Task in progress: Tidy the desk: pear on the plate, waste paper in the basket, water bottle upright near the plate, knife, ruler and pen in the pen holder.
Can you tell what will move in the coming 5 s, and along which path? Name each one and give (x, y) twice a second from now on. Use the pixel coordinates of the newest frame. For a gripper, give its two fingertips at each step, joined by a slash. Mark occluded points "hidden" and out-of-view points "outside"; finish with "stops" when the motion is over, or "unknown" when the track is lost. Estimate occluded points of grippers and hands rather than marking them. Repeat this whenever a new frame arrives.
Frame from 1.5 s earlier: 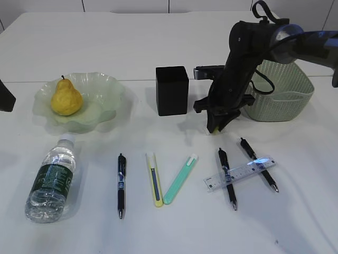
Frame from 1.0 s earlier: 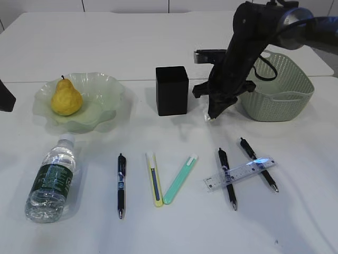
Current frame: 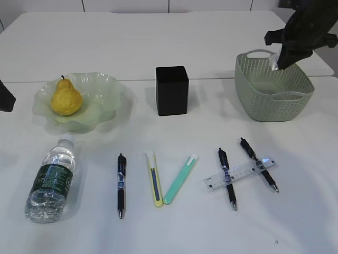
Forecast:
robot's left gripper: outside/(9, 104) outside/(13, 103) outside/(13, 103) outside/(13, 103) outside/(13, 103) outside/(11, 107) outside/(11, 108) outside/(8, 108) outside/(17, 114) (8, 142)/(41, 139) (31, 147)/(64, 143)
robot's right gripper: (281, 68)/(281, 68) (281, 72)/(288, 72) (271, 73)/(297, 74) (273, 51)/(297, 55) (303, 16)/(331, 22) (337, 77)/outside outside (322, 141)/outside (322, 137)/outside (324, 139)/outside (324, 140)/outside

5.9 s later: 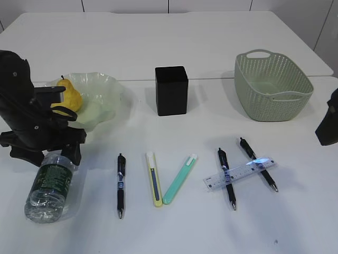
clear water bottle with green label: (52, 182) (52, 182) (50, 180) (42, 182) (31, 177) (40, 154) (59, 147) (65, 144) (72, 134) (74, 131) (74, 132)
robot's left gripper: (47, 164)/(78, 161) (49, 169)/(76, 167) (50, 166)/(71, 166) (50, 164)/(70, 165) (32, 161)/(54, 162) (34, 136)/(55, 139) (58, 125)/(76, 128) (58, 130)/(76, 134) (68, 123)/(85, 126) (68, 125)/(87, 128) (67, 131)/(86, 134)
robot's right gripper: (324, 140)/outside (324, 139)/outside (324, 139)/outside (325, 142)/outside (326, 143)/outside (328, 147)/outside stops

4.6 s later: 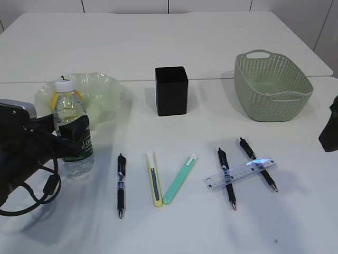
clear water bottle with green label: (74, 131) (74, 132) (69, 137) (69, 137) (73, 141) (73, 145) (67, 135) (65, 112) (66, 93) (74, 84) (102, 93)
robot's left gripper: (66, 127)/(86, 130) (67, 131)/(86, 134) (62, 133)/(82, 138) (63, 132)/(83, 137) (73, 128)/(92, 133) (73, 134)/(90, 140) (69, 122)/(85, 129) (64, 100)/(82, 108) (61, 76)/(80, 85) (75, 68)/(92, 79) (106, 76)/(121, 90)

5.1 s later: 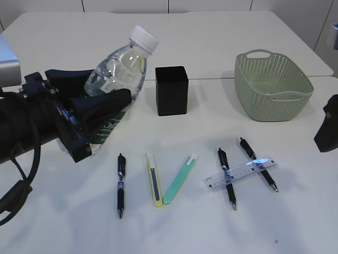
clear water bottle with green label: (107, 94) (123, 86) (126, 87) (128, 89) (131, 92) (133, 91) (132, 87) (132, 88) stops
robot's left gripper: (111, 78)/(126, 93) (125, 71)/(140, 86) (129, 73)/(143, 89) (129, 73)/(144, 89) (134, 76)/(148, 92) (135, 76)/(149, 92) (134, 71)/(148, 86) (134, 67)/(148, 82) (134, 73)/(149, 88) stops
robot's right gripper: (323, 146)/outside (315, 138)/outside (235, 65)/(258, 79) (201, 4)/(219, 29) (159, 12)/(179, 39) (150, 17)/(171, 43) (150, 17)/(171, 44) (144, 30)/(165, 55) (150, 42)/(163, 55) (151, 42)/(162, 53) (151, 42)/(162, 51)

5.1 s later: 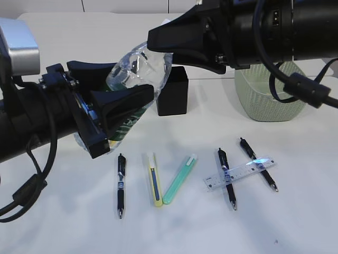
clear water bottle with green label: (129, 88) (129, 84) (128, 82) (123, 80) (117, 77) (134, 81) (152, 85) (170, 79) (181, 74) (189, 77) (196, 82)
robot's left gripper: (135, 74)/(150, 90) (133, 69)/(151, 89) (131, 65)/(151, 86) (126, 56)/(147, 77) (121, 49)/(143, 72) (119, 52)/(142, 74) (116, 53)/(139, 73) (122, 61)/(144, 84) (110, 57)/(133, 80) (114, 84)/(134, 110) (117, 91)/(136, 118)
robot's right gripper: (151, 42)/(162, 51) (150, 40)/(161, 49) (150, 36)/(160, 46) (149, 33)/(160, 44) (146, 25)/(156, 36) (152, 30)/(163, 38) (167, 36)/(179, 41) (184, 30)/(196, 33) (193, 25)/(206, 27) (198, 27)/(211, 27) (204, 21)/(217, 20)

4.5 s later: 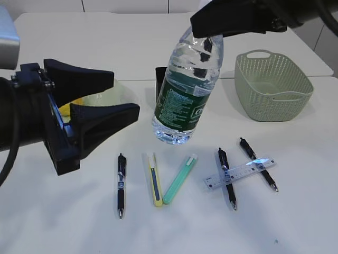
clear water bottle with green label: (189, 77) (196, 82) (199, 85) (201, 85) (202, 87) (203, 89) (203, 91) (200, 88) (200, 88) (199, 90) (199, 92)
robot's left gripper: (114, 83)/(133, 109) (117, 91)/(136, 118) (124, 86)/(142, 112) (146, 66)/(168, 92) (182, 73)/(204, 103) (190, 74)/(213, 100) (200, 81)/(222, 105) (201, 89)/(221, 113) (206, 79)/(223, 98) (207, 80)/(222, 97) (207, 84)/(221, 101)
robot's right gripper: (198, 27)/(211, 27) (204, 19)/(217, 19) (206, 30)/(218, 28) (207, 30)/(218, 29) (208, 33)/(220, 31) (209, 37)/(221, 35) (208, 37)/(220, 35) (205, 34)/(217, 32) (206, 35)/(217, 32) (206, 35)/(217, 32) (198, 22)/(220, 21)

